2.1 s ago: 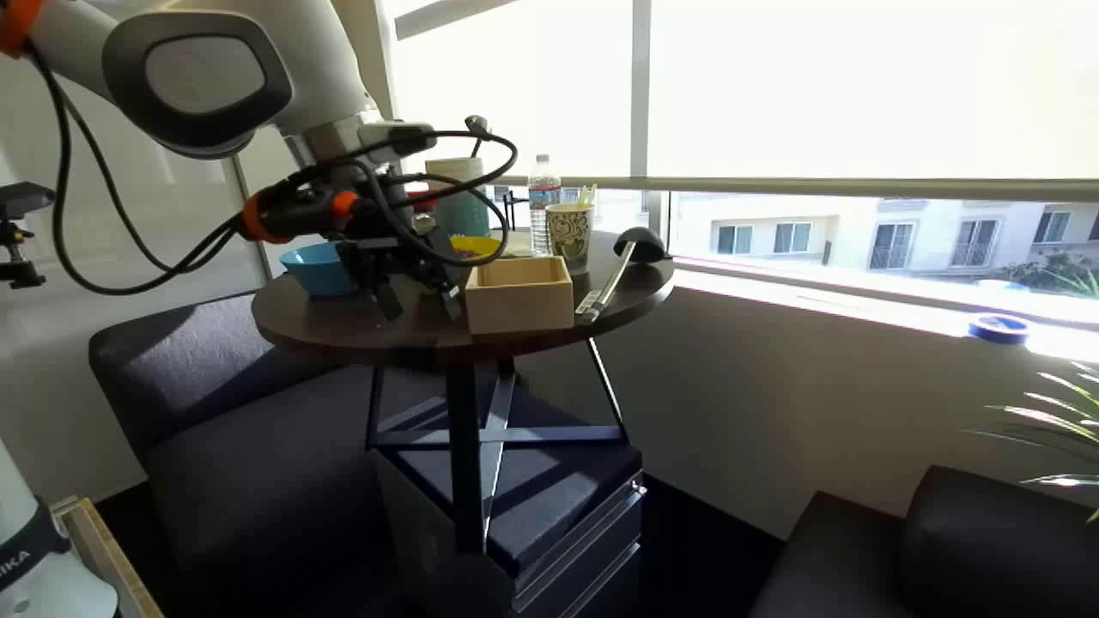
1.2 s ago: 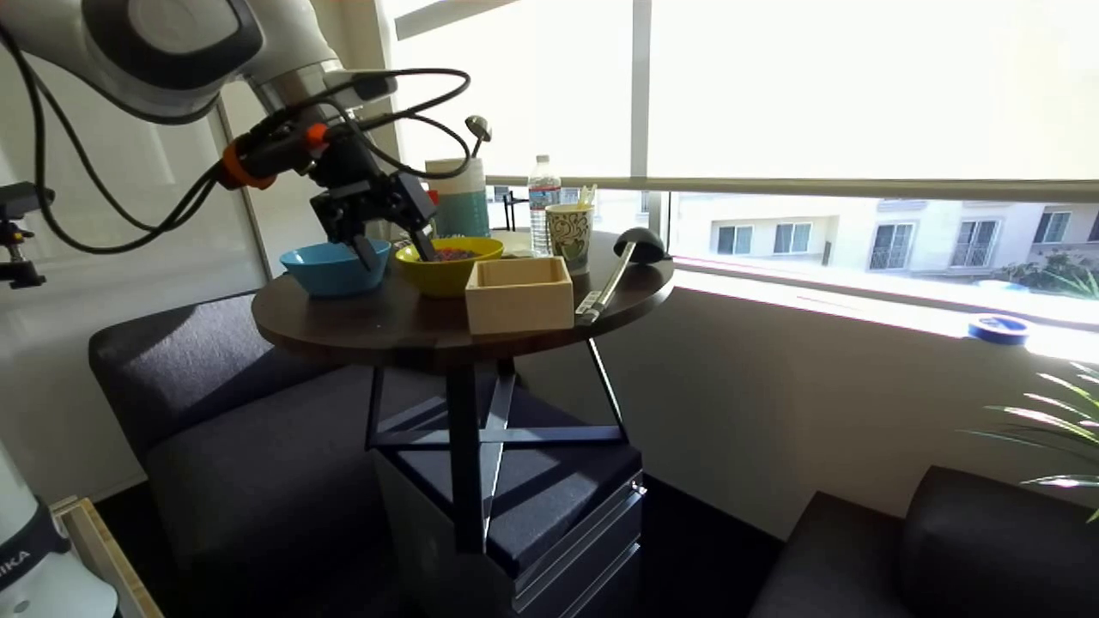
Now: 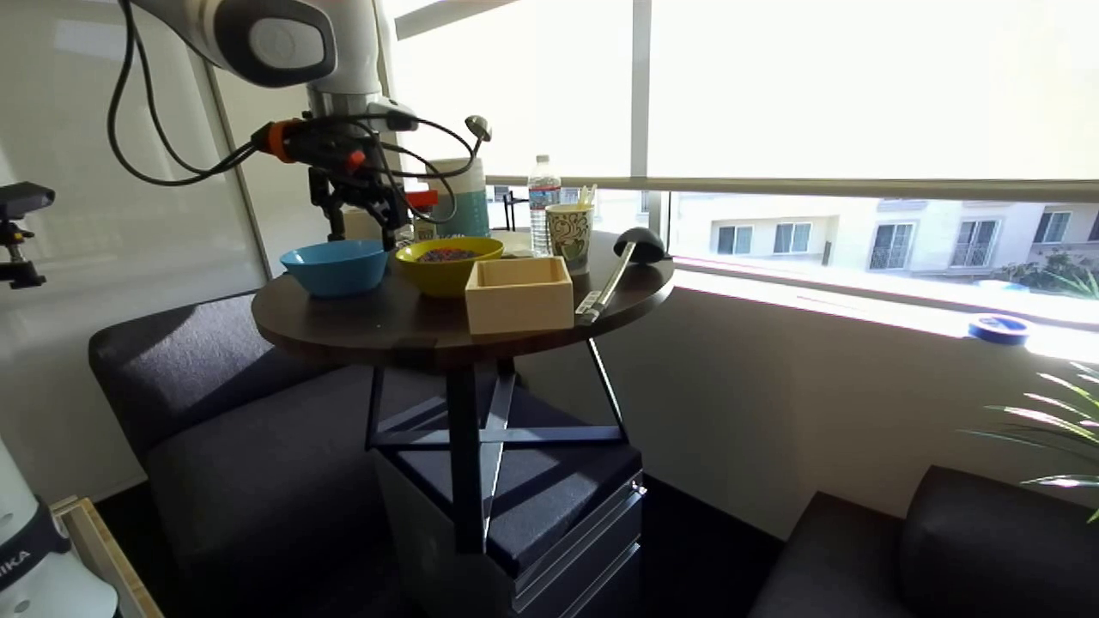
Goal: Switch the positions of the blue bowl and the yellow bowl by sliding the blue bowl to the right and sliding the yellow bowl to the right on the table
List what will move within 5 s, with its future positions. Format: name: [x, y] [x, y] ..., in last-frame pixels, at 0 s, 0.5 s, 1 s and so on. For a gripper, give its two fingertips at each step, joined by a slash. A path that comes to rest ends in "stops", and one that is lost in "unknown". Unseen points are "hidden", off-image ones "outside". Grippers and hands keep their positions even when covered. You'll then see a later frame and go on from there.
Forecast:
blue bowl: [337, 268] [337, 268] [337, 268] [338, 272] [334, 280] [326, 289] [325, 295] [331, 297] [342, 298] stops
gripper: [388, 248]/[341, 235] [386, 266]/[348, 249] [385, 279]/[355, 263] [373, 290]/[349, 279] [354, 301]/[333, 292] [356, 310]/[337, 304] [371, 302]/[353, 298] [383, 304]/[364, 299] [402, 298]/[383, 295] [392, 231]/[363, 246] [436, 184]/[391, 206]

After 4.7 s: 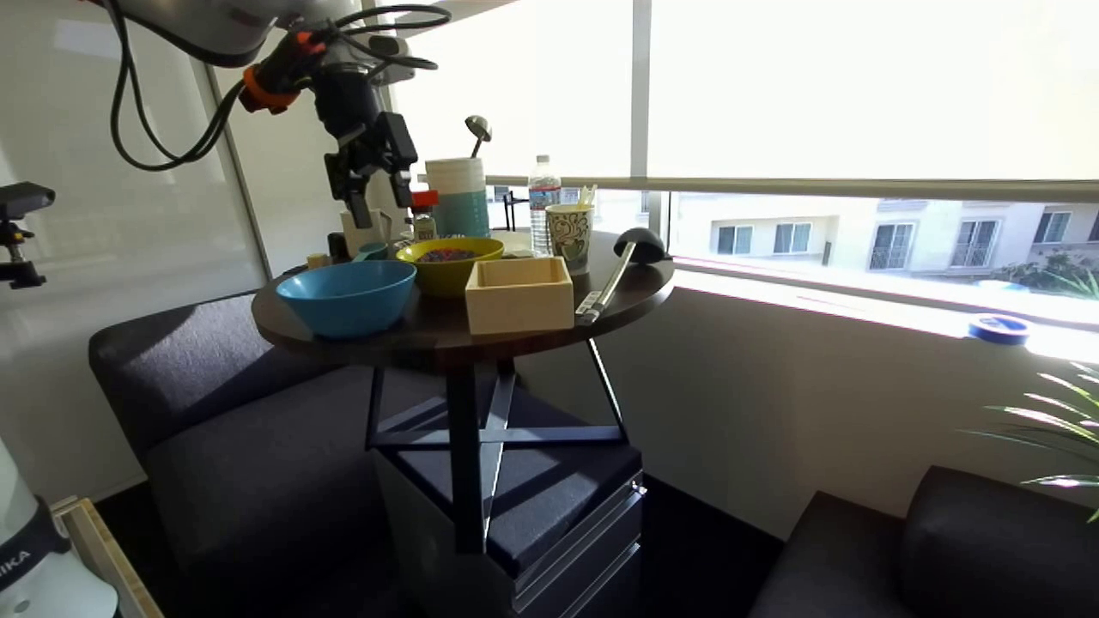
yellow bowl: [450, 266] [450, 266] [450, 266] [450, 266] [450, 266] [450, 266] [443, 265] [433, 264] [424, 263] [407, 263] [392, 264]
gripper: [406, 204]/[369, 225] [459, 184]/[410, 204] [449, 217]/[397, 224] [441, 235]/[388, 235] [440, 237]/[388, 238] [436, 249]/[386, 248] [426, 255]/[376, 251] [411, 257]/[361, 252] [390, 262]/[338, 257] [369, 265]/[316, 260] [352, 268]/[297, 263]

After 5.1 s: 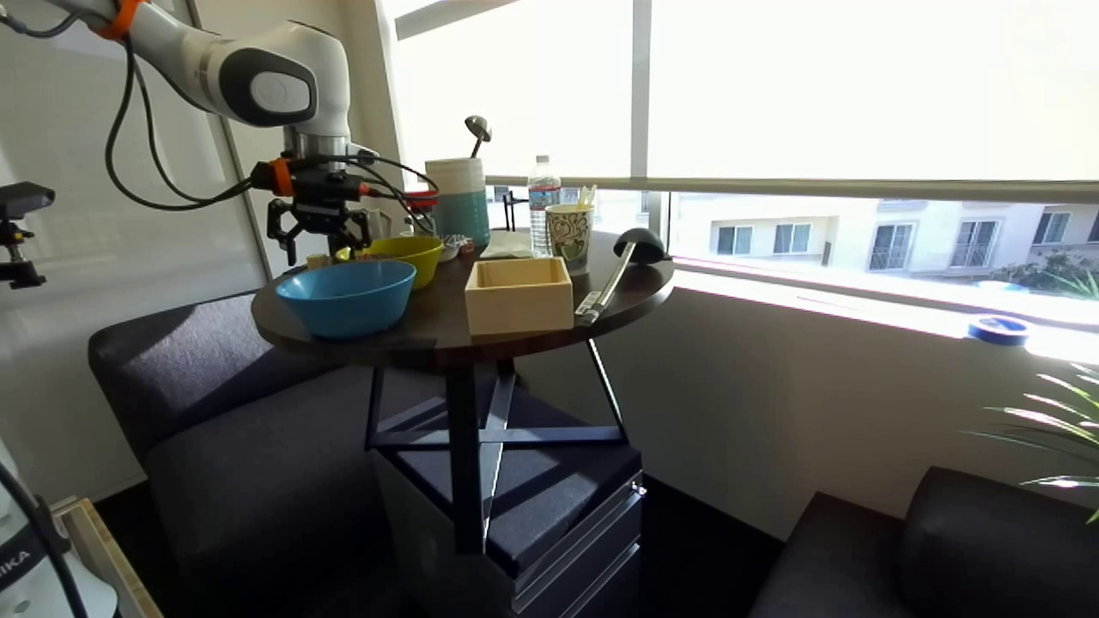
yellow bowl: [390, 264] [377, 266] [364, 268] [353, 268] [343, 270] [334, 271] [330, 271] stops
gripper: [350, 268]/[295, 264] [336, 268]/[280, 264] [322, 268]/[264, 263] [310, 270]/[251, 264] [301, 272]/[241, 266] [290, 274]/[228, 267] [284, 275]/[222, 268] [288, 268]/[227, 263] [316, 237]/[256, 243] [360, 228]/[301, 246] [394, 221]/[335, 244]

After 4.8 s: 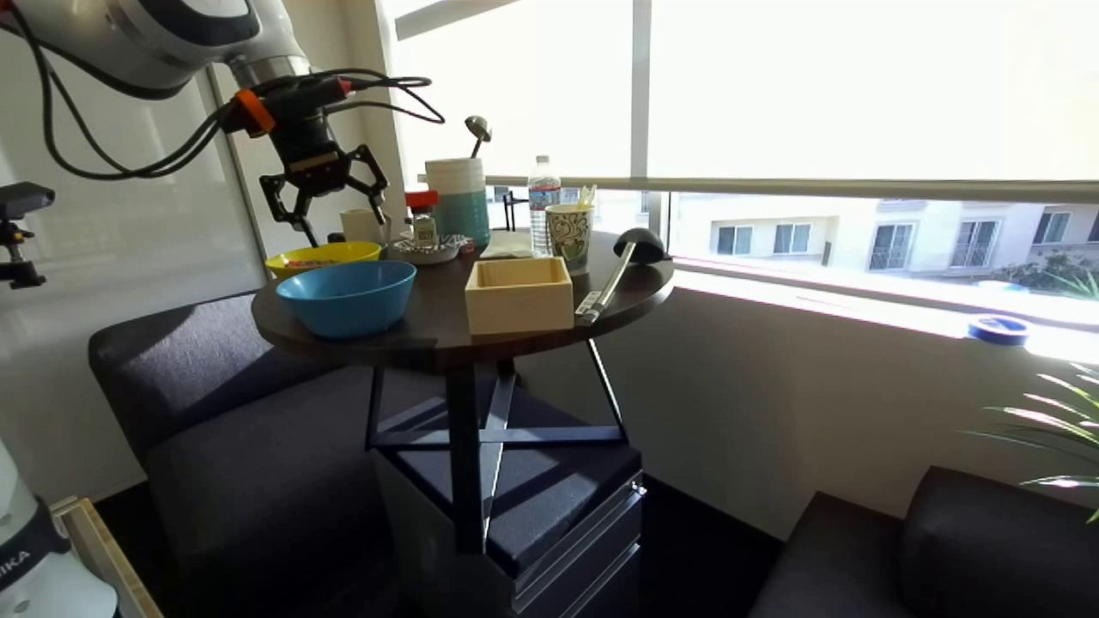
blue bowl: [347, 299] [347, 299] [347, 299] [361, 294] [377, 290] [392, 285] [395, 284] [398, 282] stops
gripper: [379, 223]/[320, 244] [414, 221]/[357, 245] [438, 236]/[384, 258] [445, 248]/[393, 267] [465, 243]/[417, 263] [485, 231]/[438, 254] [494, 225]/[449, 247] [496, 221]/[450, 243] [488, 221]/[442, 243] [481, 232]/[434, 252] [478, 251]/[430, 268]

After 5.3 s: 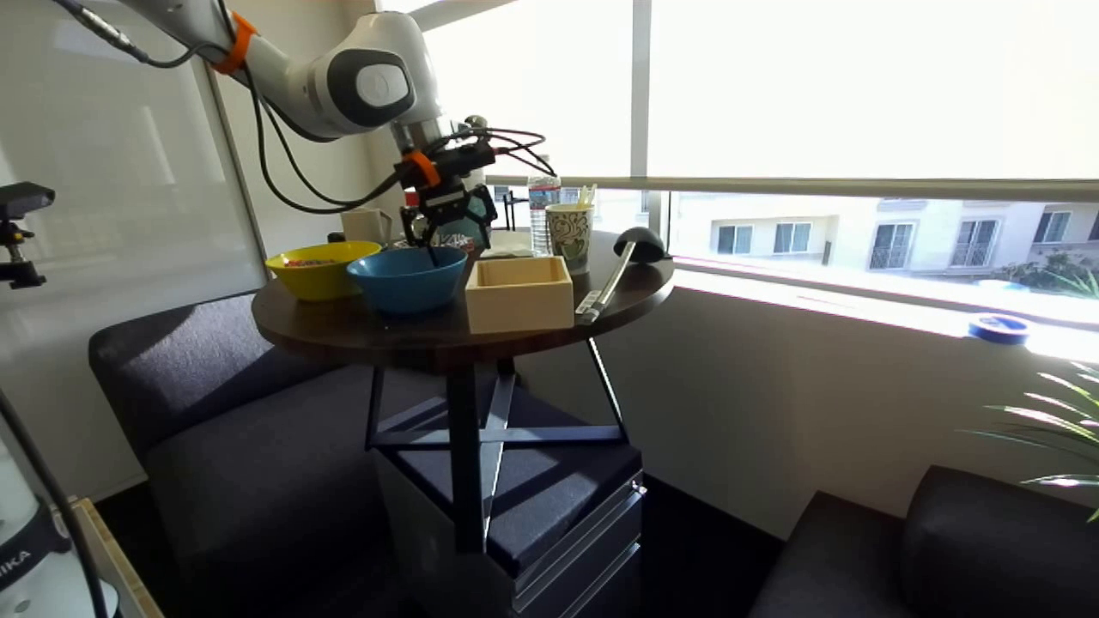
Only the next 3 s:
blue bowl: [407, 278] [421, 273] [430, 269] stops
gripper: [484, 248]/[437, 264] [498, 243]/[452, 258] [508, 238]/[462, 253] [506, 224]/[461, 238] [450, 218]/[403, 227] [399, 215]/[349, 222] [365, 197]/[314, 205]

